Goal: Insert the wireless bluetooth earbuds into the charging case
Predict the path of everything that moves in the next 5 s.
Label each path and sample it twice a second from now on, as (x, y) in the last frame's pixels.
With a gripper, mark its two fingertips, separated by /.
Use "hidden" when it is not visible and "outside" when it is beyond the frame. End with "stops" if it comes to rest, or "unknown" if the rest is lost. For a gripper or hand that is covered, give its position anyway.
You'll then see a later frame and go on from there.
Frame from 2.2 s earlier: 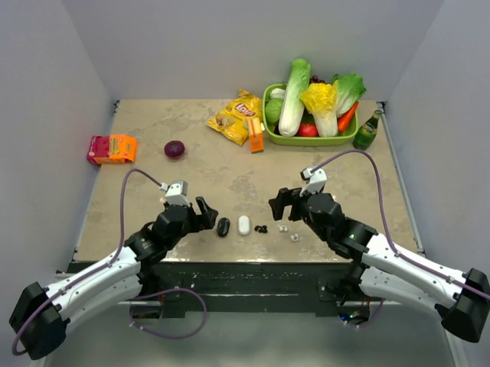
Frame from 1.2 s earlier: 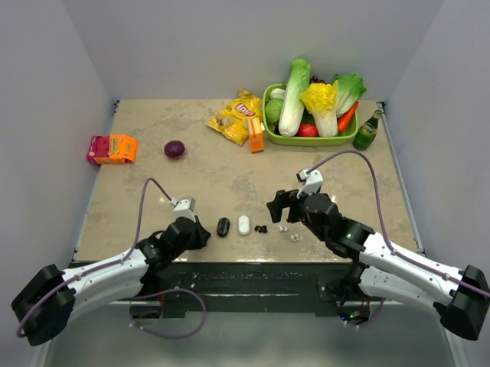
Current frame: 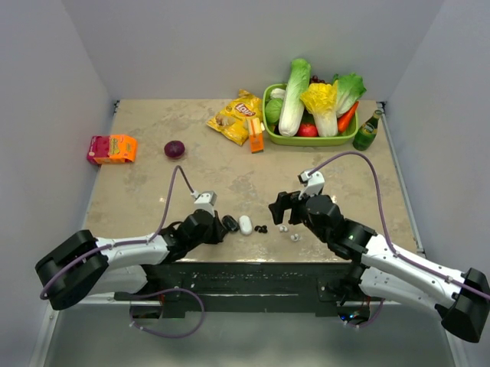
robot's left gripper: (227, 230)/(227, 230) (215, 219)/(230, 220) (206, 218)/(230, 224) (213, 224)/(227, 228) (231, 236)/(231, 236) (234, 229)/(234, 229) (238, 219)/(240, 220) (213, 207)/(239, 212) (211, 205)/(237, 208) (216, 208)/(241, 211) (217, 210)/(241, 214)

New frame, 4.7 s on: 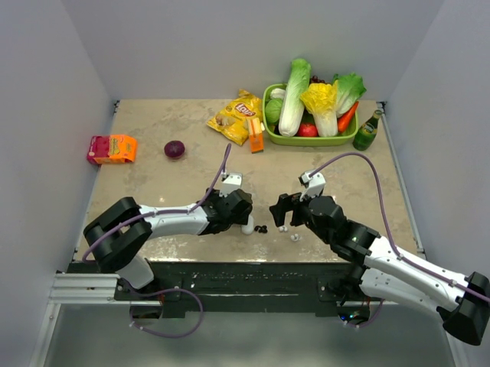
black charging case: hidden hidden hidden hidden hidden (230, 209) (233, 211) (237, 216) stops
robot's left gripper: (216, 208)/(241, 212) (218, 212)/(240, 216) (220, 211)/(243, 215) (222, 211)/(242, 215) (219, 211)/(238, 216) (215, 198)/(233, 206) (232, 201)/(244, 220) stops
robot's right gripper: (271, 207)/(294, 200) (271, 207)/(294, 200) (271, 207)/(294, 200) (270, 207)/(294, 200) (270, 208)/(294, 200) (261, 193)/(284, 184) (244, 206)/(265, 193) (237, 212)/(255, 198) (236, 216)/(255, 202) (239, 213)/(259, 200) (247, 210)/(266, 199)

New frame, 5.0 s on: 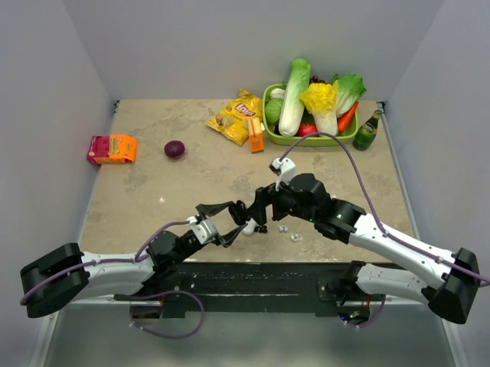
black charging case: (239, 213) (239, 213) (240, 213) (240, 213) (244, 211) (250, 209) (257, 205) (258, 205) hidden hidden hidden
robot's left gripper: (234, 203)/(247, 222) (234, 203)/(247, 222) (235, 203)/(248, 223) (235, 204)/(248, 223) (238, 202)/(251, 221) (240, 199)/(255, 219) (236, 198)/(253, 217) (236, 203)/(254, 223) (248, 202)/(261, 224) (251, 196)/(264, 219) (254, 196)/(265, 216)
robot's right gripper: (247, 211)/(266, 199) (244, 208)/(257, 201) (242, 207)/(251, 202) (245, 206)/(246, 205) (249, 203)/(249, 203) (254, 198)/(254, 198) (261, 197)/(261, 196) (265, 192)/(265, 191) (269, 195)/(269, 195) stops

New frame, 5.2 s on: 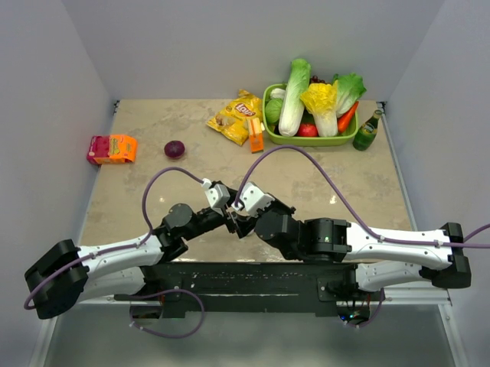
black charging case: hidden hidden hidden hidden hidden (248, 212) (248, 225) (247, 229) (247, 228) (247, 226) (249, 222)
robot's left gripper: (254, 196)/(265, 216) (256, 196)/(267, 217) (261, 201)/(268, 217) (264, 207)/(266, 215) (263, 206)/(266, 213) (253, 212)/(255, 220) (252, 228)/(252, 235) (253, 231)/(253, 239) (253, 230)/(252, 238) (254, 225)/(253, 239) (257, 214)/(258, 238)
robot's right gripper: (265, 197)/(266, 196) (264, 197)/(264, 197) (262, 198)/(262, 198) (262, 198)/(262, 197) (258, 200)/(263, 195) (259, 189)/(282, 174) (250, 225)/(268, 201) (247, 228)/(256, 212) (249, 223)/(252, 219) (249, 220)/(251, 217) (254, 215)/(255, 213)

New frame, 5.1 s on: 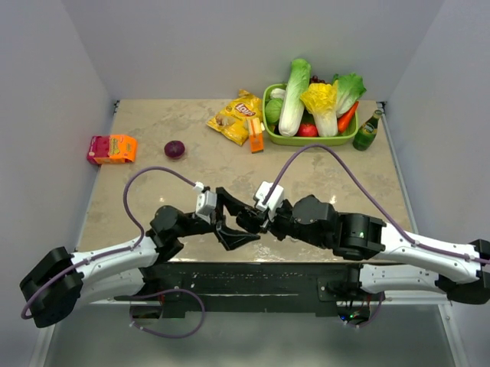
black charging case: (249, 221) (253, 222) (255, 222) (255, 222) (255, 222) (256, 221) (256, 220) (244, 219) (232, 217) (227, 215) (226, 213)
robot's left gripper: (258, 211)/(260, 236) (263, 211)/(265, 234) (263, 215)/(263, 236) (261, 211)/(260, 234) (262, 214)/(260, 234) (262, 222)/(260, 230) (262, 222)/(261, 230) (252, 221)/(253, 229) (235, 218)/(236, 226) (230, 213)/(231, 221) (230, 213)/(232, 221)
robot's right gripper: (255, 216)/(256, 213) (260, 215)/(261, 213) (262, 216)/(263, 214) (262, 216)/(263, 214) (262, 216)/(263, 214) (263, 216)/(264, 213) (262, 218)/(266, 211) (273, 192)/(294, 178) (274, 211)/(290, 204) (270, 219)/(283, 213) (267, 230)/(274, 226)

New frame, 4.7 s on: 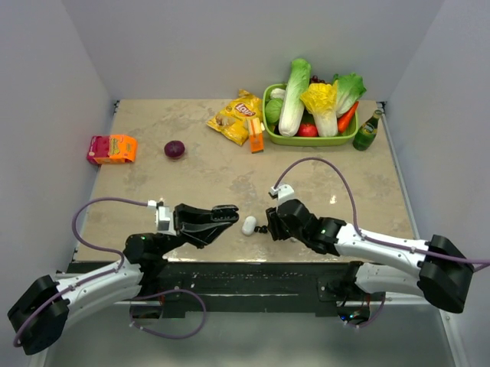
black charging case: (225, 213) (227, 213) (228, 213) (229, 213) (230, 213) (230, 213) (230, 213) (232, 215) (236, 219) (239, 226) (243, 238)
robot's left gripper: (230, 213)/(231, 221) (231, 213)/(233, 221) (232, 214)/(234, 221) (233, 214)/(234, 221) (234, 214)/(235, 221) (234, 214)/(236, 221) (234, 214)/(236, 221) (234, 214)/(236, 221) (239, 217)/(241, 224) (242, 226)/(243, 233) (246, 240)/(246, 247)
robot's right gripper: (268, 227)/(277, 222) (264, 231)/(275, 225) (258, 229)/(269, 223) (261, 227)/(269, 223) (263, 225)/(270, 222) (265, 225)/(270, 223) (268, 227)/(271, 226) (271, 224)/(272, 224) (266, 205)/(267, 204) (271, 217)/(272, 216) (268, 232)/(268, 231)

